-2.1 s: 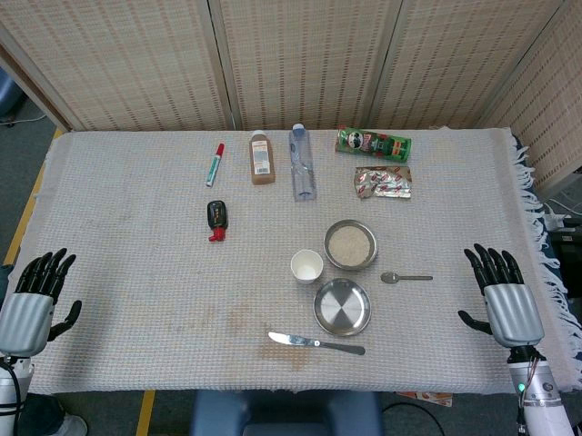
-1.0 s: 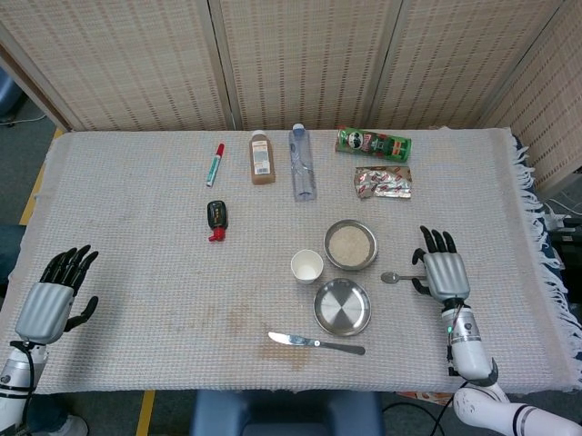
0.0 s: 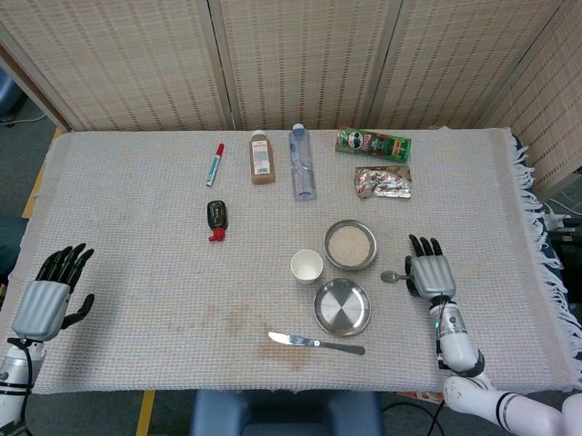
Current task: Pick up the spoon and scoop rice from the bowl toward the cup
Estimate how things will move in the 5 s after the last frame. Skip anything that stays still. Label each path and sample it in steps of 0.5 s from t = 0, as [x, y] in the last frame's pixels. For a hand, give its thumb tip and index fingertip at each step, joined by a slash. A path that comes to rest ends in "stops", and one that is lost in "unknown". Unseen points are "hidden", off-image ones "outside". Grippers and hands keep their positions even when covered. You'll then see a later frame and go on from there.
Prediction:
metal spoon: [405, 278] [405, 278] [404, 278] [403, 277] [401, 276] [399, 274] [399, 273] [403, 270] [404, 254] [388, 237] [372, 240]
left robot hand: [92, 295]/[93, 250] [94, 295]/[96, 250] [94, 294]/[97, 250] [94, 293]/[97, 249] [95, 291]/[98, 246] [97, 289]/[99, 244] [97, 288]/[101, 244] [97, 287]/[102, 243] [100, 284]/[105, 240] [104, 283]/[109, 238] [104, 282]/[110, 237]
right robot hand: [409, 280]/[408, 272] [410, 280]/[409, 273] [409, 280]/[408, 273] [407, 280]/[406, 273] [406, 278]/[405, 272] [405, 277]/[404, 270] [405, 276]/[404, 270] [409, 273]/[409, 267] [410, 256]/[408, 249] [392, 240]/[389, 231] [374, 243]/[371, 234]

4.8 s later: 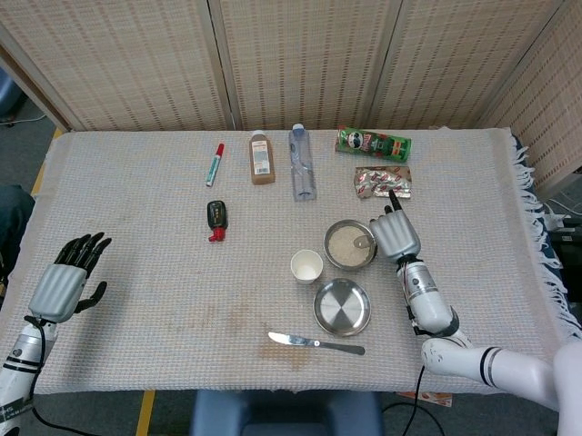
metal spoon: [376, 239] [367, 241] [360, 244] [358, 245] [362, 244] [342, 250] [327, 253] [326, 247] [319, 253] [332, 268] [346, 289]
left robot hand: [104, 283]/[110, 239] [105, 279]/[109, 234] [105, 276]/[108, 232] [103, 276]/[107, 233] [103, 275]/[107, 232] [105, 274]/[109, 231] [104, 272]/[107, 228] [100, 271]/[104, 227] [102, 270]/[106, 225] stops
right robot hand: [378, 242]/[375, 233] [368, 244]/[364, 235] [360, 246]/[357, 238] [358, 248]/[355, 240] [367, 247]/[362, 238] [349, 253]/[345, 243] [329, 255]/[324, 247] [321, 254]/[314, 247] [326, 253]/[324, 243] [334, 268]/[328, 259] [347, 288]/[339, 277]

